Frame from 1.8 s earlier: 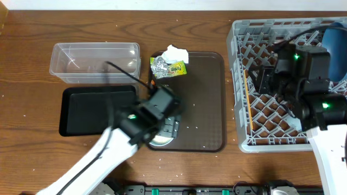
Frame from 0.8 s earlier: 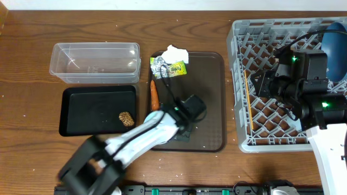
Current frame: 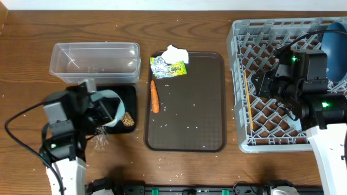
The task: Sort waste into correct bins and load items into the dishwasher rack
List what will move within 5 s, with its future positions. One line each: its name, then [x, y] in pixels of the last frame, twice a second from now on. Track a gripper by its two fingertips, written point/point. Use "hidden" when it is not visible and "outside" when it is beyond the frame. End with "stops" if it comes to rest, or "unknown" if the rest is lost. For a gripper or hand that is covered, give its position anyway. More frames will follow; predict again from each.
light blue bowl: [107, 108] [113, 102] [113, 101] [111, 101] [106, 100] [108, 100] [115, 96] [113, 97] [120, 93] [167, 81] [229, 66]
white rice: [103, 126] [108, 119] stops
robot's left gripper: [117, 99]/[118, 99] [115, 99]/[115, 99] [116, 100]/[116, 100] [114, 98]/[114, 98] [109, 97]/[109, 97] [111, 98]/[111, 98] [117, 95]/[117, 95] [118, 96]/[118, 96] [120, 93]/[120, 93] [169, 77]/[169, 77] [237, 65]/[237, 66]
robot's right gripper: [253, 78]/[258, 78] [253, 78]/[257, 79] [253, 78]/[257, 79] [253, 78]/[257, 79] [253, 79]/[257, 79] [252, 78]/[256, 79] [252, 77]/[256, 78] [253, 80]/[257, 80] [253, 82]/[257, 82] [280, 79]/[289, 82] [291, 82]/[306, 91]

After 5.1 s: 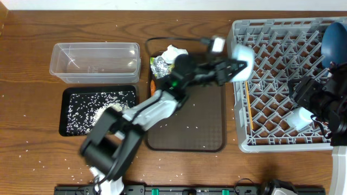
light blue bowl: [242, 63] [246, 72] [245, 76] stops
yellow and silver foil wrapper: [168, 68] [168, 68] [168, 68] [168, 68] [168, 68] [168, 68] [169, 70] [172, 73] [178, 78] [183, 80] hidden
robot's left gripper: [248, 61]/[248, 61] [256, 60]/[257, 59] [244, 61]/[252, 56] [215, 47]/[229, 40] [161, 59]/[186, 62] [162, 64]/[179, 69] [170, 75]/[173, 76] [165, 62]/[165, 62] [127, 54]/[131, 55] [172, 75]/[188, 86] [184, 79]/[198, 95]
robot's right gripper: [290, 83]/[305, 92] [288, 88]/[303, 98] [288, 88]/[304, 98] [281, 82]/[295, 89] [235, 83]/[250, 77] [233, 92]/[248, 88] [233, 94]/[246, 91] [233, 94]/[247, 91] stops

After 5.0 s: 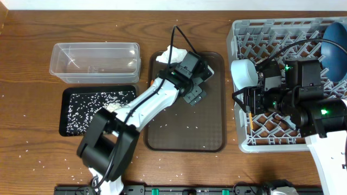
yellow and silver foil wrapper: hidden [179, 89] hidden [119, 66] [119, 64] stops
robot's left gripper: [184, 79]/[198, 95] [189, 89]/[189, 90] [136, 53]/[136, 53] [108, 49]/[115, 45] [154, 42]/[171, 49] [168, 54]/[180, 64] [171, 62]/[177, 66] [173, 71]/[173, 72] [171, 55]/[182, 62] [169, 59]/[180, 62] [173, 62]/[174, 62]

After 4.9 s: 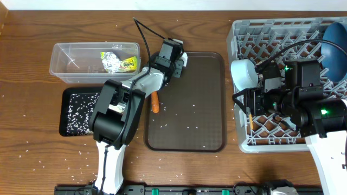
crumpled white napkin: [175, 57] [172, 57] [132, 51] [116, 68] [112, 71] stops
orange carrot: [155, 96] [155, 96] [155, 96] [155, 96] [155, 96] [154, 98] [151, 101] [118, 101] [110, 106] stops
robot's left gripper: [173, 61]/[174, 62] [167, 65]/[167, 65] [111, 54]/[120, 54] [131, 79]/[142, 81] [149, 103]/[162, 104] [151, 100]/[161, 100] [151, 104]/[155, 104] [113, 106]/[118, 104] [103, 108]/[110, 97] [106, 107]/[117, 98] [112, 113]/[132, 115]
robot's right gripper: [234, 97]/[249, 94] [234, 97]/[249, 95] [234, 98]/[249, 96] [233, 99]/[250, 96] [232, 98]/[251, 96] [233, 99]/[250, 97] [233, 99]/[250, 98] [233, 99]/[250, 97] [233, 99]/[250, 98] [233, 97]/[250, 95] [235, 87]/[253, 84]

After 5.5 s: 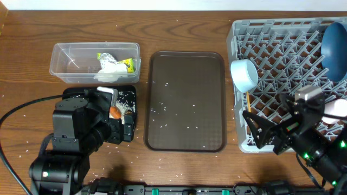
robot's left gripper: [106, 110]/[136, 115] [106, 110]/[136, 115] [105, 110]/[135, 115] [105, 110]/[135, 115] [105, 110]/[135, 115] [105, 110]/[135, 115] [108, 98]/[139, 108] [117, 112]/[144, 121] [120, 109]/[147, 119] stops
robot's right gripper: [245, 112]/[275, 97] [249, 118]/[281, 107] [243, 114]/[274, 100] [234, 118]/[263, 106] [233, 120]/[261, 108] stops

